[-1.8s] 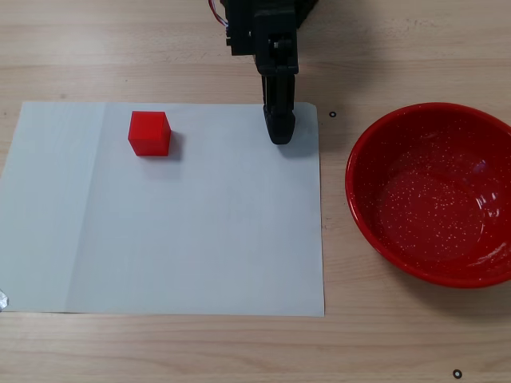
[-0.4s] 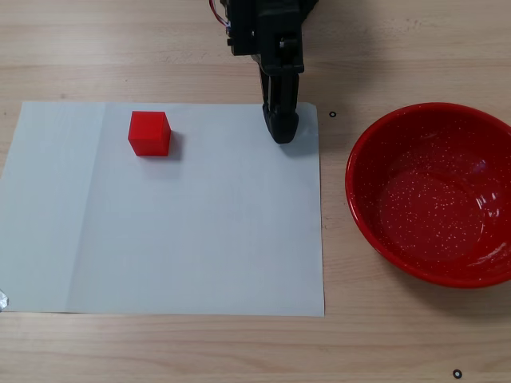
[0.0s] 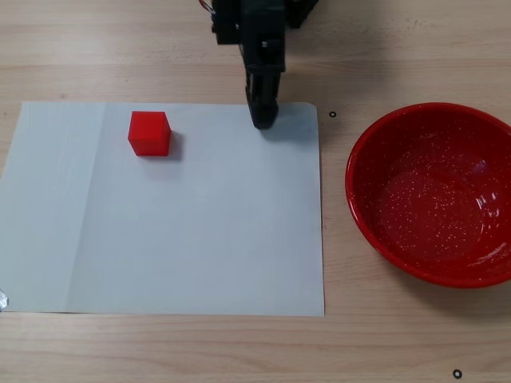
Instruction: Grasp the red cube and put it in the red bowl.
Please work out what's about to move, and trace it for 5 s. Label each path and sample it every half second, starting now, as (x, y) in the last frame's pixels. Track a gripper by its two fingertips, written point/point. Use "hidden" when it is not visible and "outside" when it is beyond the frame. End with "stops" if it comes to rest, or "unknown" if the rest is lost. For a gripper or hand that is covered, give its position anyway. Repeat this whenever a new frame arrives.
red cube: (150, 134) (150, 134) (150, 134) (150, 134) (150, 134) (150, 134) (150, 134) (150, 134) (149, 135) (136, 129) (130, 123)
black robot gripper: (263, 126)/(263, 121) (230, 102)/(230, 97) (187, 88)/(188, 84) (147, 102)/(152, 93) (127, 136)/(140, 90) (122, 164)/(140, 92) (132, 176)/(146, 103) (146, 184)/(155, 111) (143, 183)/(152, 117) (129, 167)/(140, 110) (122, 156)/(135, 104)

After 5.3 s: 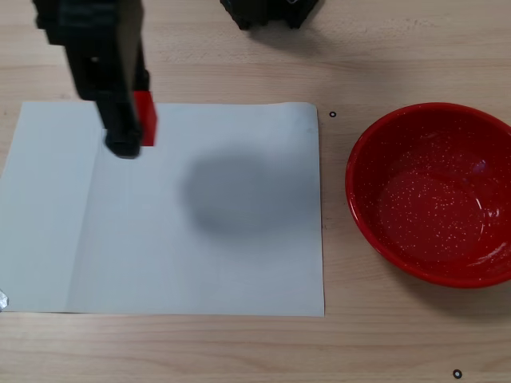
red cube: (133, 120) (259, 130) (341, 136) (422, 143) (454, 218) (452, 226) (441, 225) stops
black robot gripper: (125, 154)/(138, 100) (268, 164)/(257, 112) (357, 168)/(327, 123) (446, 171)/(397, 134) (487, 182)/(422, 146) (460, 175)/(425, 152) (396, 168)/(383, 155) (316, 166)/(309, 156) (280, 154)/(277, 146) (278, 158)/(276, 151) (283, 164)/(282, 158)

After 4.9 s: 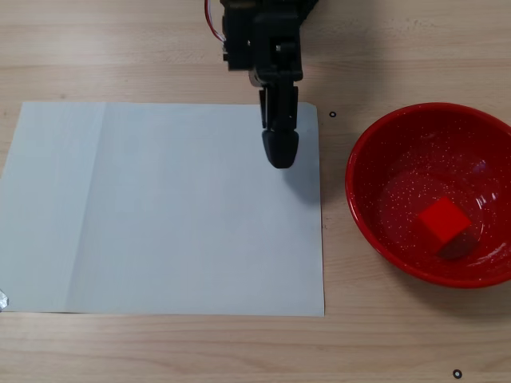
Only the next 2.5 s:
black robot gripper: (281, 165)/(280, 159) (289, 159)/(287, 152) (284, 145)/(283, 140) (287, 141)/(286, 136) stops

